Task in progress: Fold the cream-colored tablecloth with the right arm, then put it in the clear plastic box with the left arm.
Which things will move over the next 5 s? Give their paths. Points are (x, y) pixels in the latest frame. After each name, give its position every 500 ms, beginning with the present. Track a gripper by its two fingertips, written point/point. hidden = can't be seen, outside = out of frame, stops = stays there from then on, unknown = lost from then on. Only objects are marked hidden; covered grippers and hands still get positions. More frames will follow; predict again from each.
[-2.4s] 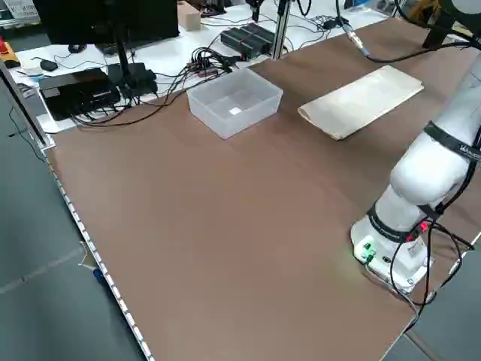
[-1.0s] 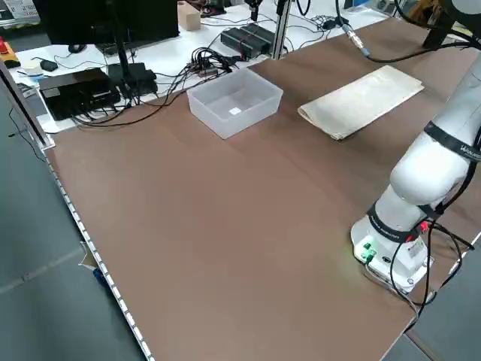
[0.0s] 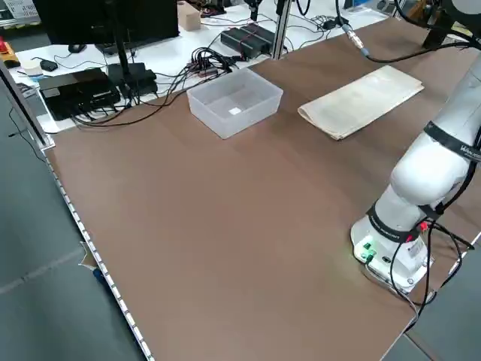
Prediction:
right gripper: outside outside outside (413, 43)/(420, 45) (410, 51)/(417, 53) (407, 59)/(414, 61) (403, 66)/(411, 68) (400, 71)/(408, 72) (398, 74)/(407, 74) (396, 78)/(405, 76) (396, 79)/(402, 77)

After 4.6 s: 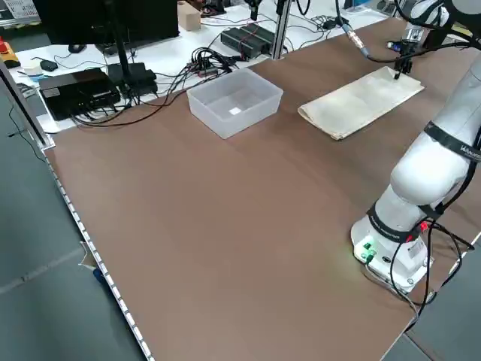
cream-colored tablecloth: (361, 102) (361, 102) (361, 102) (361, 102) (362, 101) (364, 99) (369, 94) (372, 90) (373, 87) (372, 86) (368, 85)
right gripper: (396, 79)/(404, 77) (396, 79)/(402, 77) (396, 79)/(399, 77) (396, 79)/(399, 77) (399, 73)/(401, 72) (402, 66)/(404, 65) (406, 55)/(408, 53) (407, 47)/(409, 45) (405, 41)/(408, 40) (401, 38)/(404, 37) (393, 39)/(396, 38)

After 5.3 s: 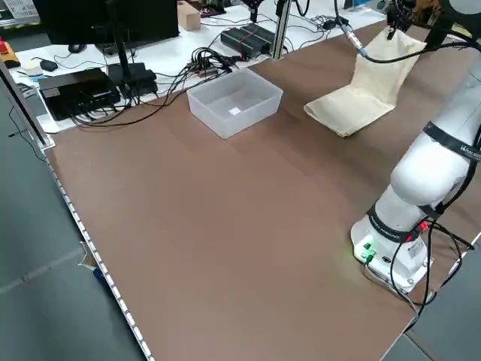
cream-colored tablecloth: (366, 85) (358, 94) (355, 98) (354, 100) (353, 102) (352, 103) (351, 103) (350, 104) (349, 104) (349, 106) (348, 109)
right gripper: (389, 40)/(392, 38) (378, 58)/(381, 57) (372, 70)/(375, 68) (369, 77)/(372, 75) (365, 82)/(369, 80) (360, 82)/(364, 80) (355, 83)/(359, 80) (351, 82)/(357, 80) (349, 80)/(358, 79) (347, 75)/(356, 76) (346, 70)/(353, 73)

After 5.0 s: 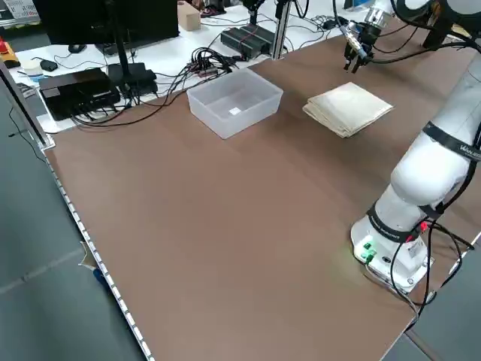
left gripper: (253, 24)/(278, 19) (253, 24)/(278, 19) (253, 24)/(278, 19) (256, 26)/(280, 21) (259, 29)/(283, 23) (268, 41)/(290, 35) (283, 69)/(304, 60) (299, 97)/(317, 86) (305, 107)/(321, 96) (309, 113)/(323, 103) (313, 118)/(325, 110)
right gripper: (346, 70)/(353, 73) (355, 56)/(362, 58) (364, 42)/(372, 44) outside outside outside outside outside outside outside outside

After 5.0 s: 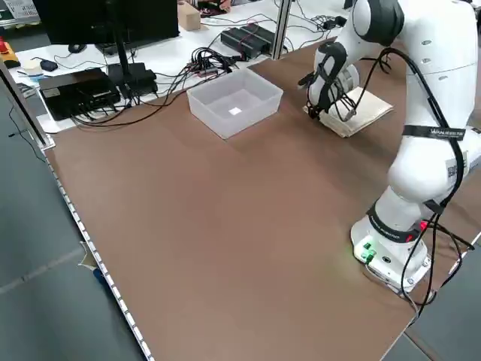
cream-colored tablecloth: (348, 109) (346, 110) (343, 112) (342, 109) (345, 105) (352, 106) (358, 106) (358, 108) (357, 111) stops
left gripper: (313, 118)/(325, 110) (316, 116)/(321, 112) (315, 106)/(318, 104) (322, 91)/(325, 89) (335, 83)/(338, 81) (344, 85)/(347, 82) (353, 86)/(356, 84) (351, 80)/(359, 75) (347, 73)/(360, 65) (339, 84)/(354, 75) (331, 101)/(346, 90)

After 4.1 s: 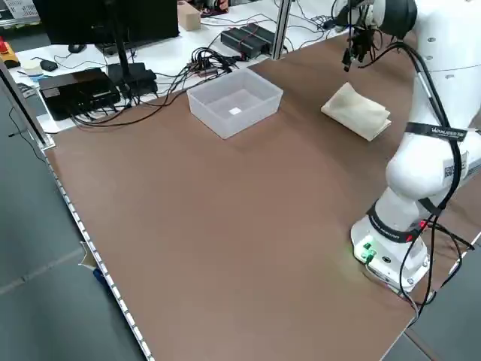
cream-colored tablecloth: (356, 112) (356, 112) (356, 112) (356, 112) (356, 112) (356, 112) (356, 112) (357, 112) (358, 110) (354, 108) (341, 102)
left gripper: (346, 71)/(361, 62) (338, 88)/(353, 78) (329, 104)/(345, 94) (320, 120)/(337, 109) (322, 120)/(337, 108) (324, 120)/(338, 108) (326, 121)/(339, 108) (329, 120)/(339, 108) (333, 115)/(338, 108) (332, 106)/(335, 103) (322, 92)/(326, 89)

